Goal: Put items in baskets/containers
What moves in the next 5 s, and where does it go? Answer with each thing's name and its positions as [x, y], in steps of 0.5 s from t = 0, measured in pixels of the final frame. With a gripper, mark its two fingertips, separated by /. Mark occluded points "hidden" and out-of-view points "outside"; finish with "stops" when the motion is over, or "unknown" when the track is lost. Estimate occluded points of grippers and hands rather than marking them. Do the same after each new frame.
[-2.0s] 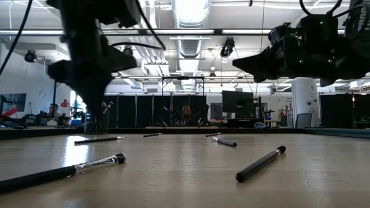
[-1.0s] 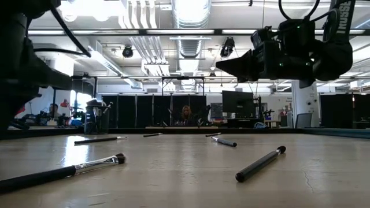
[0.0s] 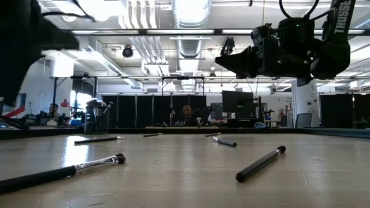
black makeup brush with silver ferrule: hidden [102, 107] [122, 88] [110, 84] [94, 98] [93, 109] [94, 116] stops
slim black makeup brush: [101, 140] [101, 140] [101, 140] [101, 140] [101, 140] [101, 140] [101, 140] [101, 140] [101, 140] [103, 136] [109, 126]
robot's left gripper: [9, 95]/[10, 95] [121, 80]/[121, 80] [136, 66]/[136, 66] [113, 65]/[113, 65] [95, 82]/[95, 82] [90, 88]/[93, 88] [92, 89]/[95, 89] [126, 87]/[126, 87] [116, 112]/[119, 112] [119, 129]/[127, 129] [117, 139]/[122, 139]

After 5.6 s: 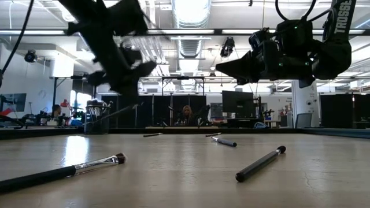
slim black makeup brush: [116, 113] [182, 84] [188, 129] [168, 138] [174, 139] [175, 139] [174, 139] [175, 130] [176, 117] [181, 113] [185, 100]
robot's left gripper: [138, 101]/[139, 101] [191, 46]/[191, 46] [205, 37]/[205, 37] [172, 105]/[172, 105] [143, 133]/[146, 133] [144, 134]/[147, 134] [146, 134]/[149, 133] [160, 122]/[163, 121] [162, 121]/[164, 119] [160, 121]/[160, 121] [178, 99]/[178, 99]
robot's right gripper: [216, 68]/[216, 68] [207, 67]/[207, 67] [206, 67]/[203, 71] [210, 87]/[209, 88] [210, 92]/[210, 92] [205, 127]/[203, 127] [200, 141]/[199, 141] [202, 131]/[202, 131] [199, 116]/[199, 116] [200, 113]/[200, 113] [210, 89]/[208, 92]

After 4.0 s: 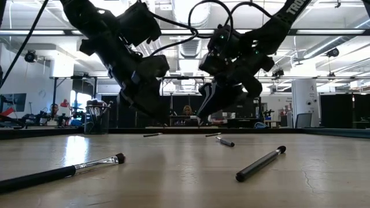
slim black makeup brush: [176, 117] [181, 113] [185, 100] [187, 61] [187, 62] [186, 69] [180, 68] [174, 68] [127, 78] [105, 84] [101, 95]
robot's left gripper: [162, 121]/[164, 119] [160, 121]/[160, 121] [178, 99]/[178, 99] [190, 64]/[191, 64] [190, 66]/[190, 65] [188, 73]/[191, 66] [193, 62]/[196, 56] [182, 61]/[182, 61] [132, 70]/[133, 70] [108, 72]/[109, 72] [105, 82]/[106, 83]
robot's right gripper: [199, 116]/[199, 116] [200, 113]/[200, 113] [210, 89]/[208, 92] [202, 42]/[200, 52] [197, 40]/[197, 40] [187, 49]/[187, 49] [185, 45]/[185, 45] [189, 46]/[188, 50] [202, 58]/[201, 60] [203, 62]/[203, 62] [204, 62]/[204, 62]

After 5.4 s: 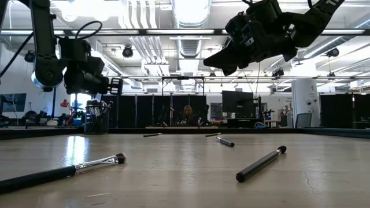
slim black makeup brush: [99, 104] [98, 114] stops
small black makeup brush: [153, 135] [153, 135] [153, 135] [153, 135] [153, 135] [153, 135] [153, 135] [152, 135] [152, 128] [134, 111] [115, 94]
robot's left gripper: [105, 87]/[105, 87] [104, 92]/[107, 92] [105, 93]/[105, 93] [131, 74]/[131, 74] [155, 76]/[155, 76] [165, 106]/[165, 106] [159, 126]/[162, 126] [157, 134]/[161, 134] [159, 125]/[159, 125] [154, 84]/[154, 84] [116, 59]/[116, 59]
robot's right gripper: [204, 62]/[204, 62] [204, 61]/[204, 61] [205, 62]/[205, 62] [207, 79]/[207, 79] [221, 99]/[221, 99] [222, 101]/[222, 101] [223, 102]/[223, 102] [223, 103]/[223, 103] [223, 103]/[223, 103] [224, 104]/[224, 104] [223, 101]/[223, 101]

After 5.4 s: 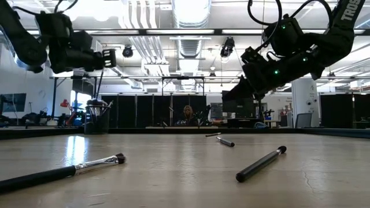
small black makeup brush: [101, 80] [105, 86] [106, 95] [101, 99] [99, 106] [99, 110] [100, 113] [100, 116] [100, 116] [100, 116] hidden
robot's left gripper: [105, 63]/[105, 63] [109, 70]/[109, 70] [112, 79]/[112, 79] [103, 83]/[103, 83] [102, 88]/[102, 88] [100, 87]/[104, 87] [127, 77]/[127, 77] [136, 78]/[136, 78] [150, 95]/[150, 95] [127, 107]/[135, 104] [112, 139]/[128, 136]
robot's right gripper: [222, 99]/[222, 99] [222, 98]/[222, 98] [222, 98]/[222, 98] [222, 98]/[222, 98] [222, 98]/[222, 98] [222, 98]/[222, 98] [221, 97]/[221, 97] [224, 88]/[224, 89] [223, 88]/[223, 89] [227, 93]/[227, 93] [227, 90]/[227, 90]

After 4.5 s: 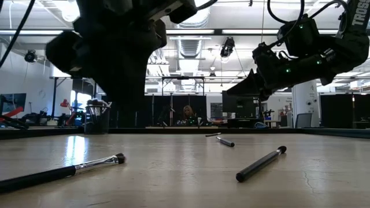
flat-tipped black makeup brush: [59, 173] [59, 173] [56, 167] [123, 127] [200, 83] [210, 72] [211, 71] [219, 69] [221, 69] [220, 65] [218, 65]
robot's left gripper: [127, 107]/[135, 104] [112, 139]/[128, 136] [104, 153]/[108, 153] [169, 73]/[169, 73] [209, 45]/[209, 45] [218, 31]/[218, 31] [216, 29]/[216, 29] [200, 50]/[205, 45] [212, 56]/[216, 50] [220, 51]/[224, 44] [223, 48]/[223, 47]
robot's right gripper: [227, 93]/[227, 93] [227, 90]/[227, 90] [227, 88]/[227, 88] [228, 84]/[228, 84] [236, 70]/[231, 76] [218, 45]/[212, 54] [211, 43]/[210, 43] [219, 42]/[218, 43] [220, 43]/[220, 43] [219, 38]/[218, 38] [219, 34]/[215, 39]

